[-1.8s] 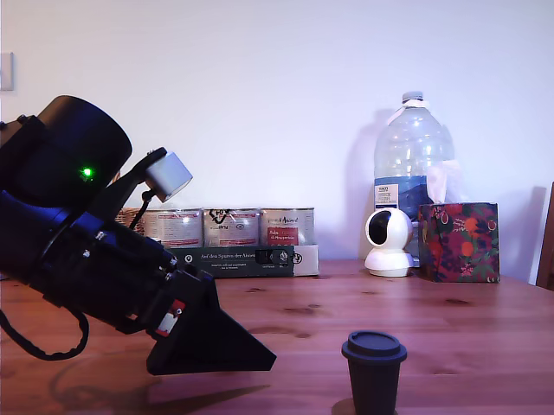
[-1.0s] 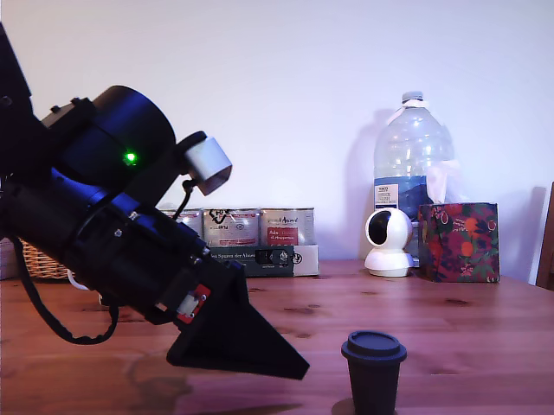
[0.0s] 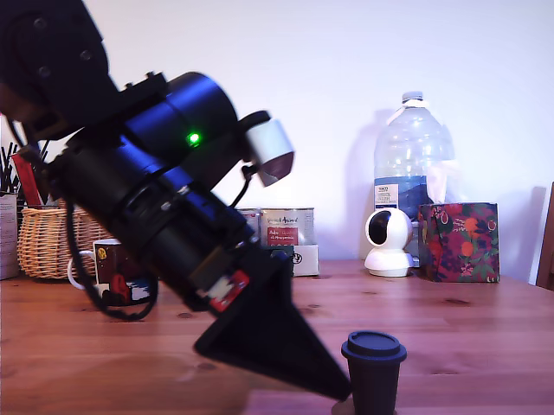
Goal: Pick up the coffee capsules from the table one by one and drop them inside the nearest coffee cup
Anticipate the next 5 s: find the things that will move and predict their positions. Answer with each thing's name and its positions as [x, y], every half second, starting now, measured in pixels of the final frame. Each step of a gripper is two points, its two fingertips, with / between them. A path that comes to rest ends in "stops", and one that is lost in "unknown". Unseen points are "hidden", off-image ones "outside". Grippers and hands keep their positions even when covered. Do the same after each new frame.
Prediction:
dark grey lidded coffee capsule: [374, 373] [374, 373] [374, 373] [374, 373] [374, 373] [334, 335] [293, 296] [232, 259] [150, 226] [108, 203] [112, 197]
gripper: [340, 364]/[358, 384] [371, 337]/[394, 354] [375, 339]/[398, 357] [387, 378]/[413, 402] [394, 374]/[420, 396] [405, 371]/[422, 384] [356, 300]/[370, 305] [243, 257]/[254, 258] [163, 237]/[176, 234] [102, 211]/[118, 207] [96, 189]/[112, 186]

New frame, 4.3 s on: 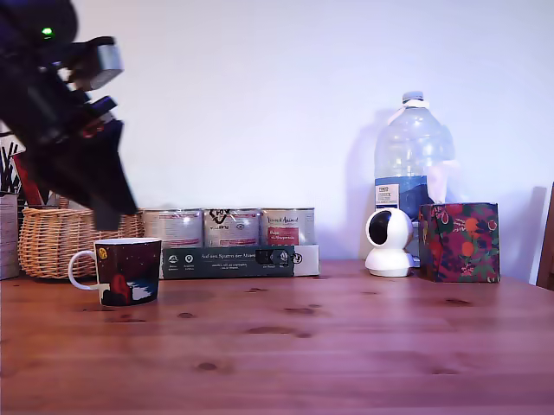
dark grey lidded coffee capsule: [107, 205] [111, 199] [114, 192] [117, 186] [119, 186] [117, 204] hidden hidden hidden hidden hidden
blue coffee capsule: hidden hidden hidden hidden hidden hidden hidden hidden hidden [318, 207] [205, 312]
gripper: [120, 217]/[135, 214] [90, 198]/[106, 195] [102, 178]/[119, 175] [116, 196]/[133, 194] [122, 222]/[139, 220] [121, 220]/[138, 218] [120, 221]/[137, 219] [115, 217]/[148, 213] [132, 211]/[151, 205] [137, 159]/[137, 159] [114, 131]/[115, 131]

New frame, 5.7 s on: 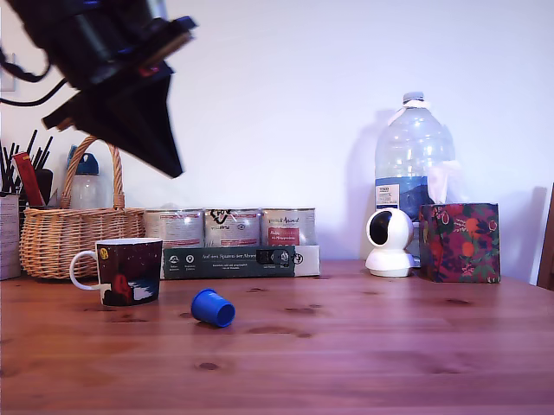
gripper: [175, 172]/[175, 172] [191, 202]/[192, 202] [214, 184]/[215, 183] [177, 198]/[216, 178] [154, 238]/[221, 205] [170, 281]/[232, 245] [186, 289]/[243, 255] [200, 306]/[254, 275] [190, 319]/[238, 292] [187, 324]/[234, 298] [199, 323]/[229, 306]

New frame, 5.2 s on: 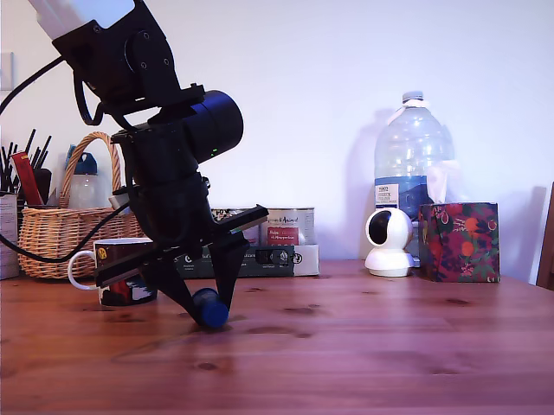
blue coffee capsule: [210, 309] [224, 294] [196, 277] [163, 210] [91, 185] [95, 187] [108, 210] [120, 230] [126, 234] hidden hidden
gripper: [204, 322]/[226, 310] [217, 310]/[241, 302] [185, 279]/[204, 283] [137, 210]/[154, 213] [82, 190]/[100, 193] [87, 188]/[106, 190] [112, 210]/[129, 212] [111, 240]/[128, 242] [119, 239]/[137, 240] [107, 236]/[146, 239] [132, 109]/[142, 108]

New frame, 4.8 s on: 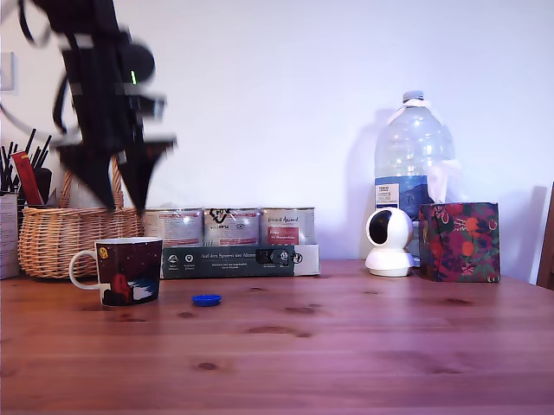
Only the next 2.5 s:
gripper: [119, 187]/[141, 187] [128, 24]/[128, 24] [100, 24]/[100, 24] [54, 133]/[54, 133] outside outside

